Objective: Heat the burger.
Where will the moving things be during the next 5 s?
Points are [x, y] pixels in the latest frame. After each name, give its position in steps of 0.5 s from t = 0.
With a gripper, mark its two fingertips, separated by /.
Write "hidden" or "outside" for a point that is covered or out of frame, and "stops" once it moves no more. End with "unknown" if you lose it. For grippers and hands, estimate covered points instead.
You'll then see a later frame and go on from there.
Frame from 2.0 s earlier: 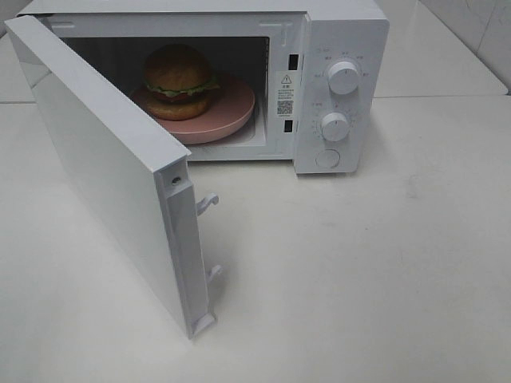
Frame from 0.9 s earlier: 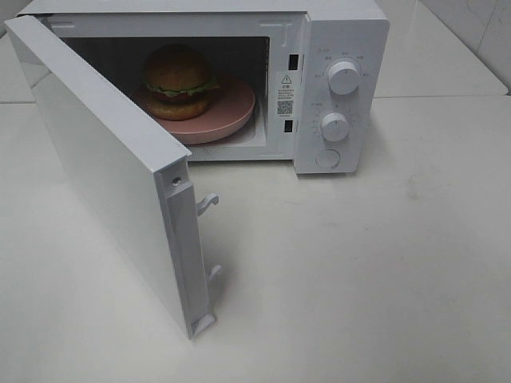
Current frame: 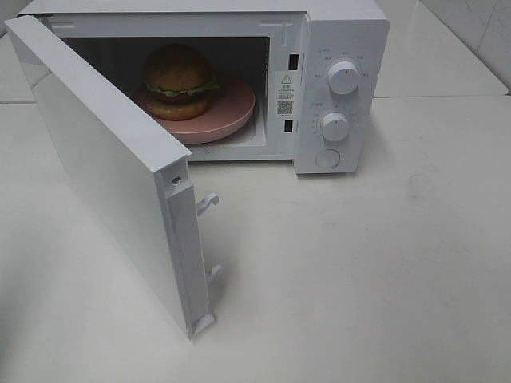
white microwave door: [114, 164] [114, 164] [114, 164] [114, 164] [123, 154] [146, 130] [169, 106] [168, 102] [168, 98] stops
left gripper: outside outside outside outside [63, 135]/[68, 140] [124, 112]/[130, 116] [185, 89]/[192, 92] [212, 79]/[219, 81] [231, 72]/[239, 73] [240, 71]/[247, 73] [254, 88]/[261, 90]

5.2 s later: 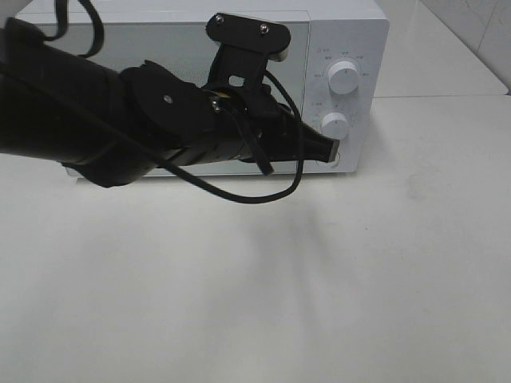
left gripper: [259, 95]/[267, 97] [231, 175]/[238, 171] [214, 223]/[221, 215] outside outside outside outside outside outside outside outside

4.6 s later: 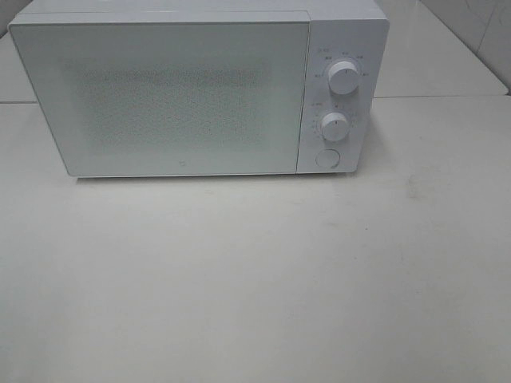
right gripper: outside outside outside [483, 116]/[509, 110] [443, 110]/[504, 102] [399, 118]/[467, 110] [353, 139]/[413, 136] [331, 138]/[386, 136] [315, 130]/[366, 128] [312, 127]/[356, 126] [316, 127]/[353, 126]

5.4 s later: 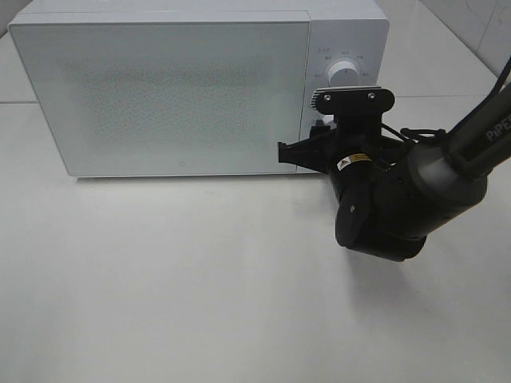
right gripper: [319, 128]/[350, 127] [320, 127]/[349, 127] [321, 124]/[348, 129] [326, 117]/[344, 136] [332, 113]/[338, 140] [337, 113]/[330, 140] [339, 113]/[328, 140] [339, 113]/[328, 140] [338, 110]/[327, 147] [338, 102]/[330, 153] [337, 115]/[343, 166]

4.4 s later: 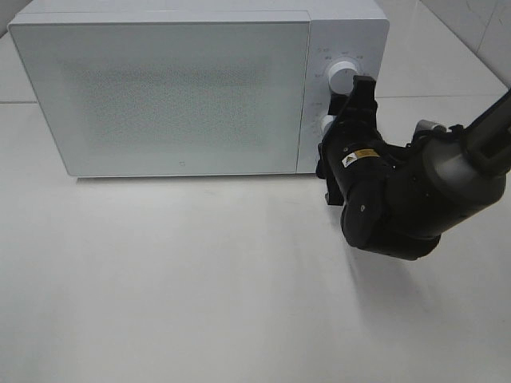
right gripper: [339, 99]/[327, 151] [337, 112]/[340, 163] [325, 140]/[333, 152] [313, 201]/[319, 201] [302, 263]/[305, 251] [350, 268]/[350, 253] [418, 267]/[414, 250] outside outside outside outside

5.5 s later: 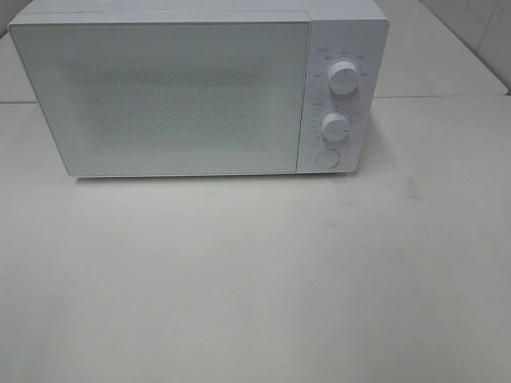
right gripper: outside outside [477, 95]/[481, 83] [458, 88]/[461, 75] [411, 106]/[416, 98] [372, 137]/[377, 132] [343, 162]/[349, 160] [335, 166]/[341, 167] [352, 164]/[355, 170] [348, 177]/[350, 183] [339, 171]/[340, 177]

